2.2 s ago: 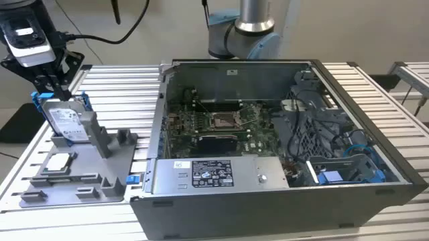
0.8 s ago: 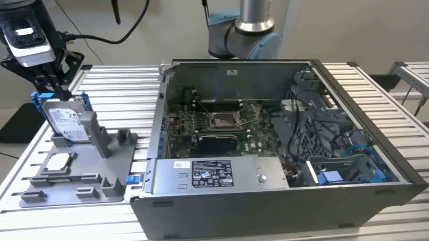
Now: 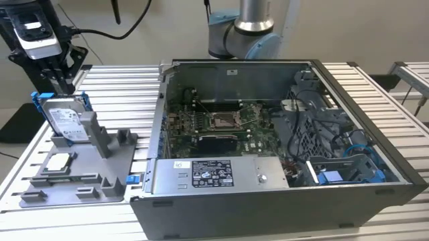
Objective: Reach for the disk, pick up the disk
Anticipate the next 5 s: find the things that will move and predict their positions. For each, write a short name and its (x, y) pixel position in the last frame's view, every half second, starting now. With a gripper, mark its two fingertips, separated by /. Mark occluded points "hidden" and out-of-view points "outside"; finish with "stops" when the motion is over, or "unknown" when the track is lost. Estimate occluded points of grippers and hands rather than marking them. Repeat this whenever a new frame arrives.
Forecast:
gripper: (70, 92)/(70, 92) (72, 86)/(72, 86) (66, 82)/(66, 82) (58, 80)/(58, 80) (52, 79)/(52, 79) (46, 80)/(46, 80) (42, 83)/(42, 83) (37, 88)/(37, 88) stops

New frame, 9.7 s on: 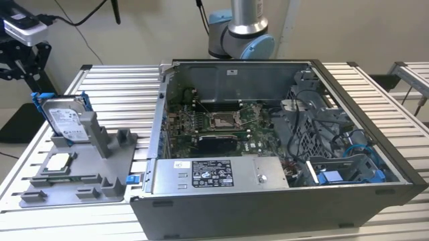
gripper: (36, 91)/(36, 91) (36, 91)/(36, 91) (36, 91)/(36, 91) (35, 91)/(35, 91) (35, 91)/(35, 91) (36, 92)/(36, 92) (36, 93)/(36, 93) (38, 93)/(38, 93) (39, 93)/(39, 93) (41, 93)/(41, 93) (52, 77)/(22, 100)

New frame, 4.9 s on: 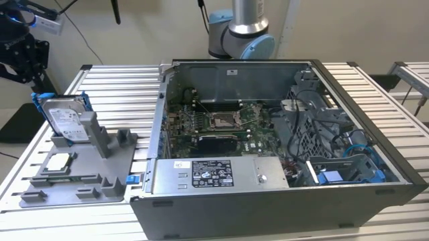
gripper: (51, 78)/(23, 99) (52, 77)/(23, 100) (54, 75)/(26, 98) (56, 75)/(30, 98) (56, 77)/(32, 100) (56, 80)/(32, 103) (56, 84)/(33, 108) (58, 88)/(35, 111) (60, 91)/(38, 114) (61, 94)/(40, 118) (63, 96)/(42, 120)

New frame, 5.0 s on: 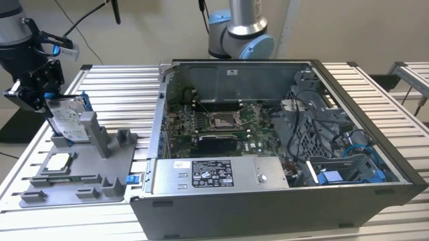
gripper: (63, 96)/(42, 120) (63, 98)/(44, 122) (64, 100)/(45, 124) (65, 101)/(46, 125) (65, 102)/(47, 126) (64, 103)/(50, 127) (66, 105)/(51, 129) stops

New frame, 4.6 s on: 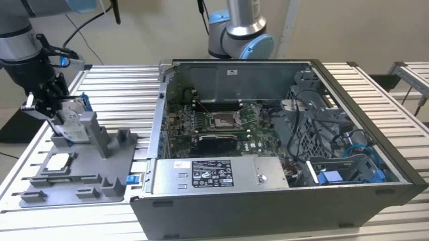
gripper: (67, 106)/(53, 130) (67, 106)/(53, 130) (67, 106)/(53, 130) (67, 106)/(53, 130) (67, 106)/(53, 130) (67, 106)/(53, 130) (67, 106)/(53, 130) (62, 121)/(62, 121) stops

